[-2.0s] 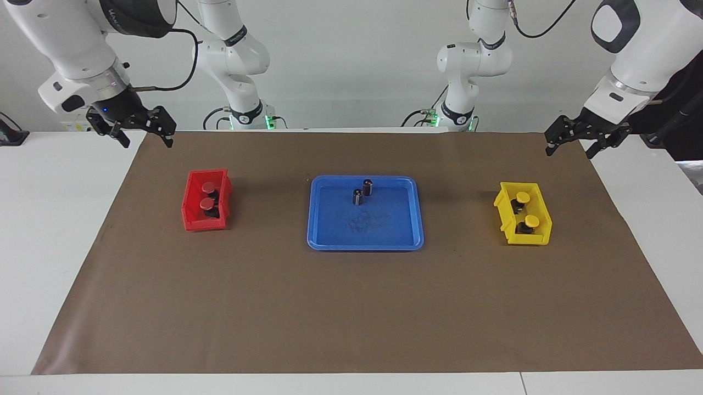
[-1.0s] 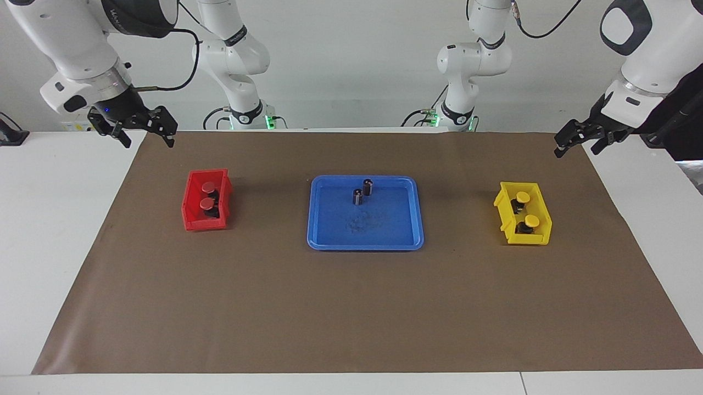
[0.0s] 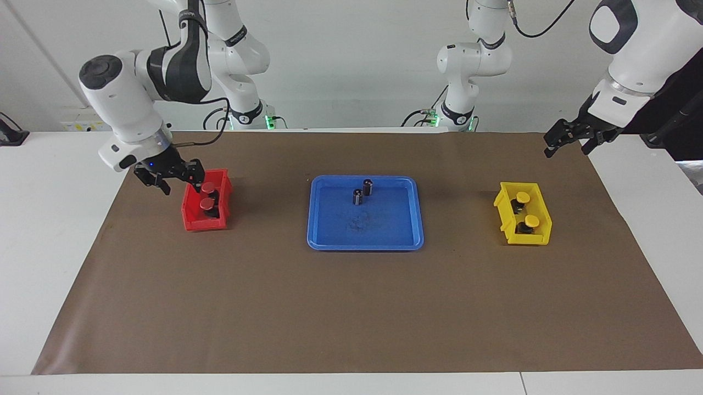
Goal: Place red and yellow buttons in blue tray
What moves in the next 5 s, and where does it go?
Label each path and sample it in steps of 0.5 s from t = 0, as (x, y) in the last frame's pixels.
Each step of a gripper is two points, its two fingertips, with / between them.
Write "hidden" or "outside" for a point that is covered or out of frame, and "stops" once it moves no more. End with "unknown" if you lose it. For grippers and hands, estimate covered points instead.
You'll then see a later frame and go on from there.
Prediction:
red push button: (209, 207) (209, 207) (209, 207) (209, 207) (209, 207) (209, 207) (208, 207) (249, 211) (337, 222) (350, 227) (353, 229)
robot's left gripper: (551, 154)/(585, 151) (548, 153)/(582, 151) (544, 153)/(579, 150) (540, 152)/(574, 150) (534, 160)/(567, 158) (535, 183)/(563, 180) (524, 193)/(546, 191) (520, 195)/(541, 194) (517, 197)/(536, 195) (517, 198)/(535, 197) (516, 201)/(529, 200)
robot's right gripper: (169, 193)/(198, 191) (186, 206)/(210, 205) (191, 208)/(213, 207) (194, 208)/(215, 207) (196, 208)/(216, 207) (200, 209)/(214, 207) (190, 202)/(204, 201) (249, 210)/(266, 209) (342, 225)/(356, 226) (344, 228)/(358, 229) (342, 225)/(366, 227)

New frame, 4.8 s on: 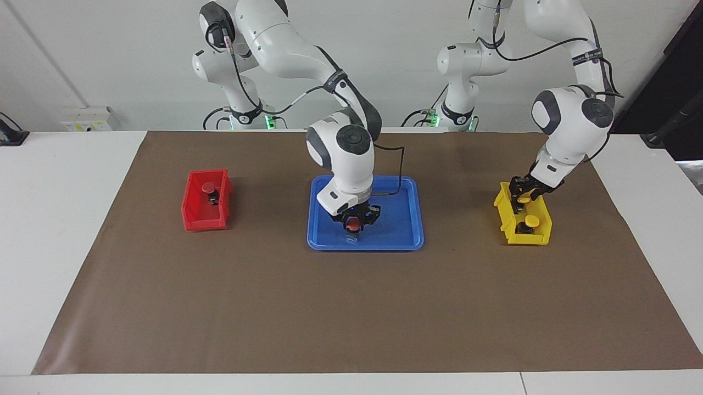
red push button: (211, 192) (211, 192) (211, 192) (211, 192) (211, 192) (211, 192) (211, 192) (210, 192) (209, 193) (204, 190) (239, 195)
yellow push button: (520, 202) (522, 203) (489, 196) (448, 203) (401, 217) (384, 224) stops
robot's left gripper: (514, 200)/(532, 199) (521, 200)/(533, 199) (512, 182)/(526, 181) (424, 205)/(437, 203) (386, 215)/(399, 213) (378, 223)/(391, 221) (374, 227)/(390, 225) (401, 212)/(428, 208) (508, 214)/(535, 211) (537, 216)/(561, 213) (528, 220)/(548, 218)
robot's right gripper: (346, 228)/(361, 229) (321, 225)/(347, 227) (211, 189)/(238, 188) (182, 185)/(205, 183) (191, 190)/(213, 188) (198, 193)/(218, 191) (199, 193)/(218, 190) (199, 192)/(217, 190) (202, 192)/(215, 190) (190, 187)/(204, 185) (219, 191)/(235, 189)

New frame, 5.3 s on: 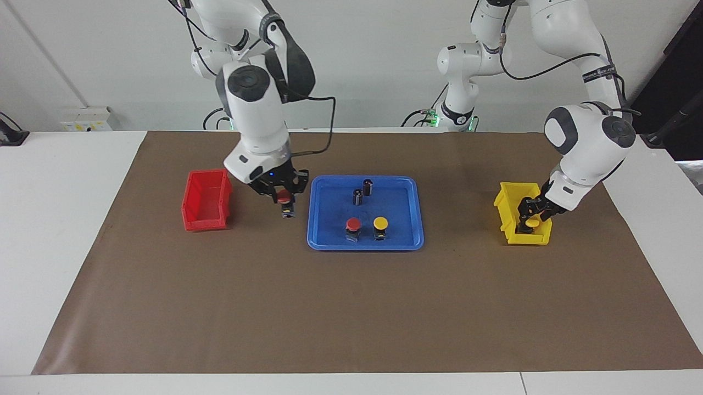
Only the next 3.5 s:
red push button: (285, 204) (324, 226) stops
yellow push button: (528, 225) (528, 225) (527, 224) (496, 211) (441, 212) (408, 222) stops
robot's left gripper: (523, 221)/(542, 220) (521, 223)/(539, 221) (525, 223)/(537, 221) (512, 201)/(526, 199) (427, 208)/(440, 206) (400, 220)/(413, 218) (394, 222)/(415, 218) (411, 202)/(441, 198)
robot's right gripper: (278, 201)/(293, 200) (316, 225)/(330, 225) (314, 226)/(328, 227) (315, 227)/(329, 227) (300, 224)/(332, 225) (218, 188)/(255, 193) (141, 147)/(180, 151) (130, 144)/(169, 148)

